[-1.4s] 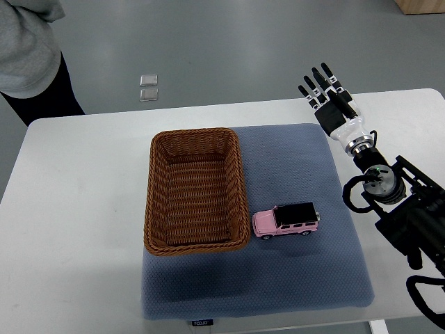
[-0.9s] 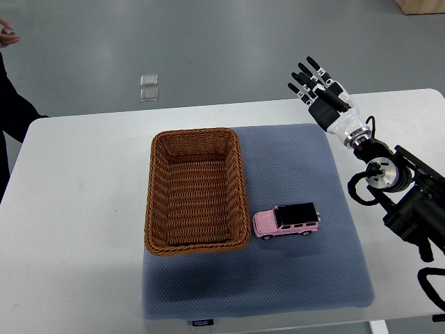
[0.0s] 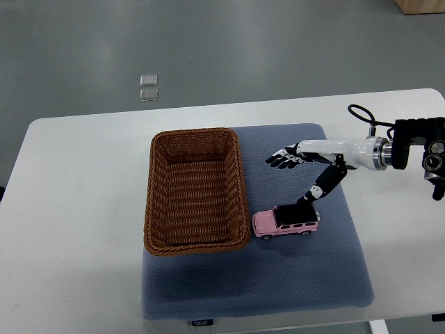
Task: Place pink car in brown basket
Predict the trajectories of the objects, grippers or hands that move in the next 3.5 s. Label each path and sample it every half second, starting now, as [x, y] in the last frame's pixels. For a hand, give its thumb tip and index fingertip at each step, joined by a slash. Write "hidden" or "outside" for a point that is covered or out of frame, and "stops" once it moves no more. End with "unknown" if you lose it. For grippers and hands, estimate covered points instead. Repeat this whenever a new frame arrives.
pink toy car: [286, 221] [286, 221] [286, 223] [302, 194] [268, 128] [215, 166] [196, 186] [196, 189]
black and white robot hand: [301, 202]/[271, 164] [299, 221]/[272, 183] [302, 233]/[277, 203] [320, 204]/[295, 181] [291, 136]/[262, 112] [231, 174]/[210, 150] [211, 174]/[189, 141] [284, 112]/[269, 77]

